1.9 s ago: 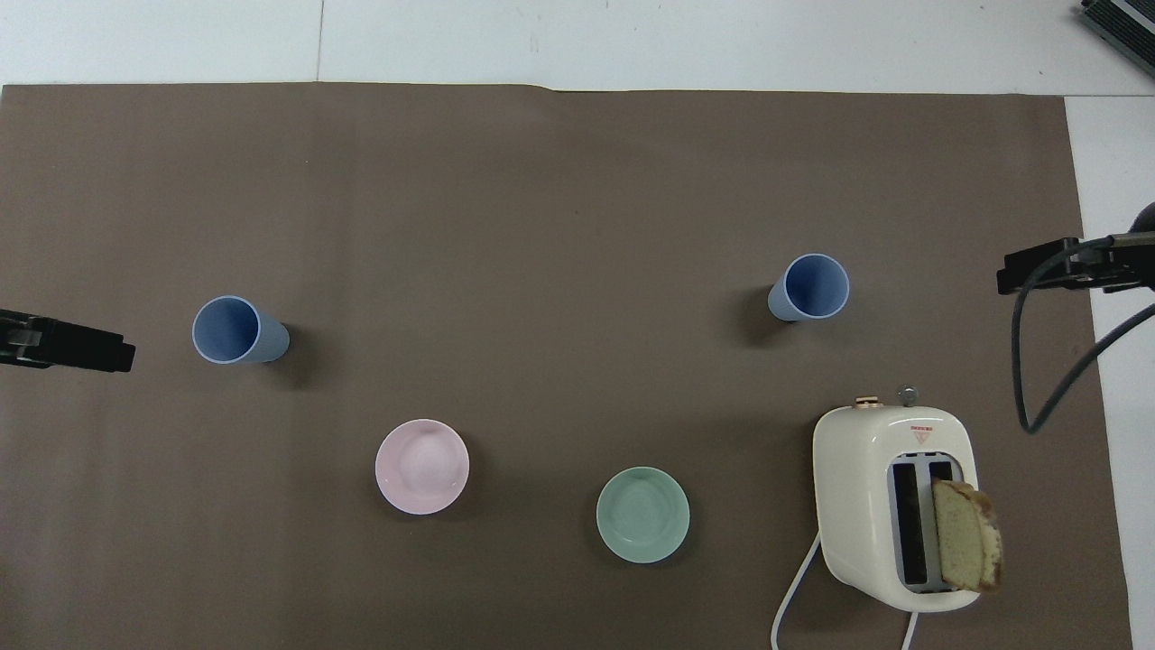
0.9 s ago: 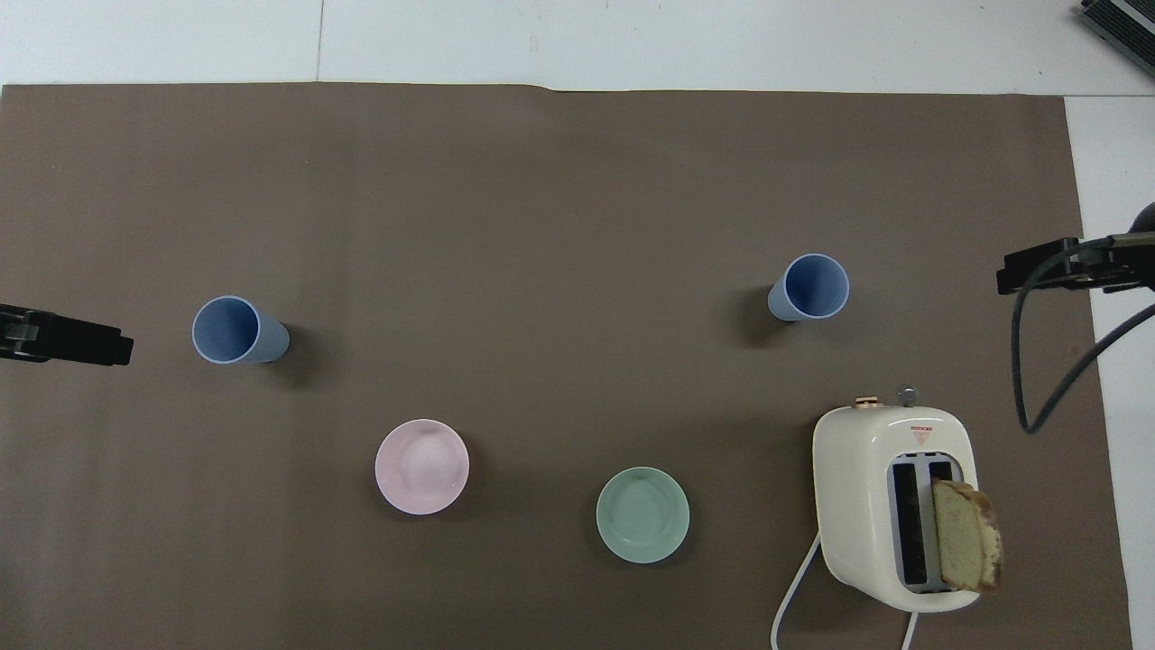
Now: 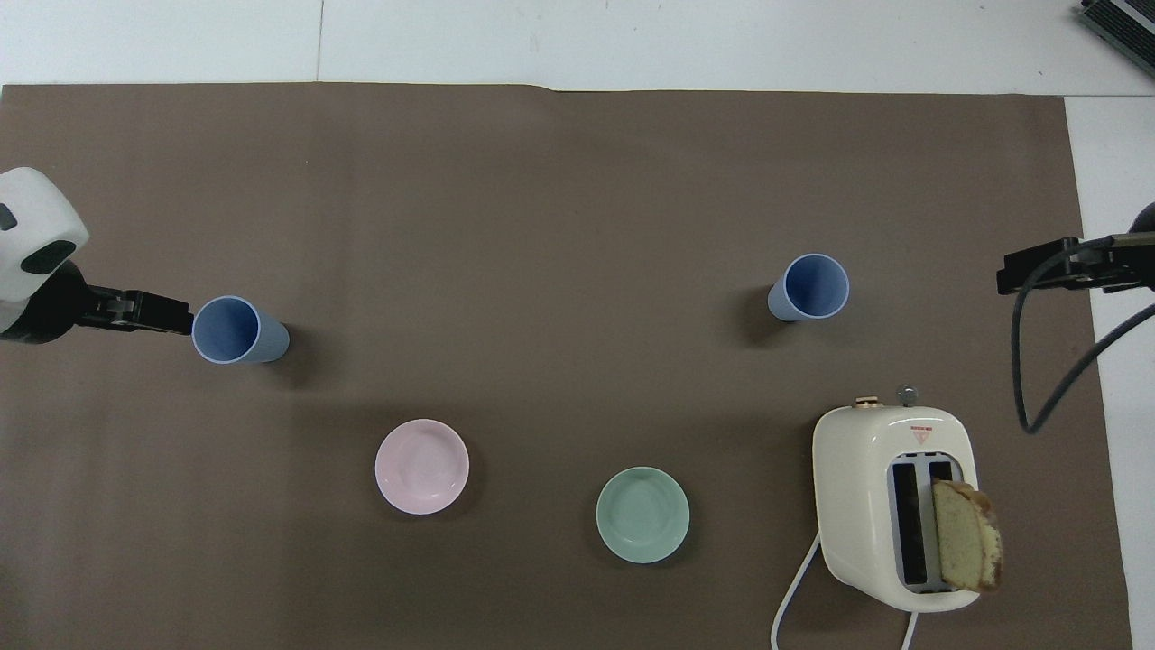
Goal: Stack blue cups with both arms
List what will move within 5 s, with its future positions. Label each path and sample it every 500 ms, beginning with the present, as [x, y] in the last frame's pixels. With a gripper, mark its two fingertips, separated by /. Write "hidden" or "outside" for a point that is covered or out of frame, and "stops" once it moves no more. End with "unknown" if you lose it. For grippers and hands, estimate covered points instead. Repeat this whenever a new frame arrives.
blue cup: [240, 332] [240, 332] [240, 332] [243, 323] [233, 298] [270, 278] [391, 278] [503, 287] [535, 313] [539, 321] [540, 321]
robot's left gripper: [182, 321]/[96, 317] [203, 316]/[128, 321] [218, 316]/[152, 325] [210, 321]/[192, 324] [195, 298]/[191, 299] [215, 273]/[212, 274] [362, 285]/[359, 287] [473, 295]/[470, 297] [507, 318]/[504, 319] [512, 321]/[502, 324] [508, 295]/[444, 311]
robot's right gripper: [1104, 280]/[1005, 282] [1104, 280]/[1005, 282] [1104, 280]/[1005, 282] [1104, 280]/[1005, 282] [1104, 280]/[1005, 282] [1104, 280]/[1005, 282] [1104, 280]/[1005, 282] [1104, 280]/[1005, 282] [1104, 280]/[1005, 282] [1100, 276]/[1002, 277] [1055, 257]/[964, 260]

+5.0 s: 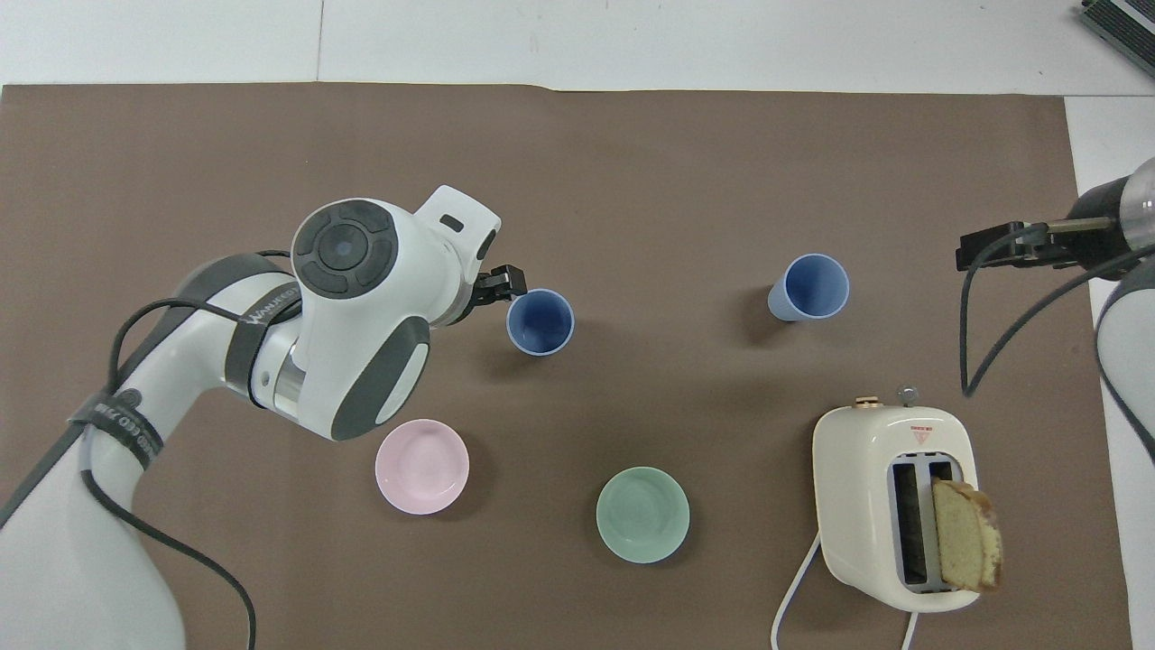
blue cup: [808, 289] [808, 289] [808, 289] [809, 289] [814, 285] [809, 259] [739, 234] [627, 257] [558, 290] [527, 310] [534, 308]
robot's left gripper: [502, 290]/[434, 307] [395, 285]/[317, 292] [321, 296]/[235, 299] [258, 292]/[162, 294] [170, 290]/[66, 291] [168, 332]/[63, 334] [162, 339]/[59, 344] [151, 338]/[49, 344] [125, 326]/[18, 333] [107, 325]/outside [107, 325]/outside
robot's right gripper: [1053, 257]/[963, 259] [935, 241]/[864, 246] [885, 265]/[821, 271] [874, 276]/[823, 284] [843, 281]/[839, 281] [840, 255]/[837, 256] [773, 235]/[768, 234] [668, 261]/[663, 260] [600, 291]/[596, 291] [569, 311]/[564, 311] [577, 307]/[572, 307]

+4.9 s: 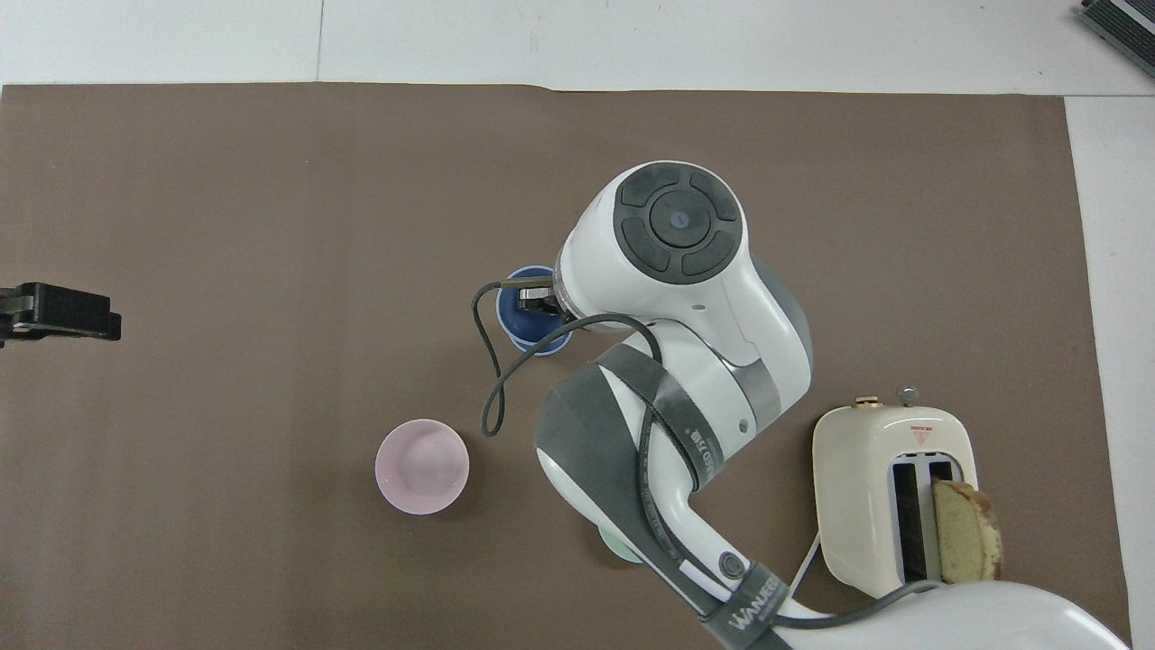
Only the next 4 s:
robot's right gripper: [575, 308]/[571, 308] [574, 304]/[569, 304] [578, 312]/[574, 311] [593, 313]/[560, 312] [625, 299]/[575, 297] [746, 276]/[670, 269] [886, 254]/[802, 247] [1040, 251]/[945, 247] [1114, 266]/[1009, 261]

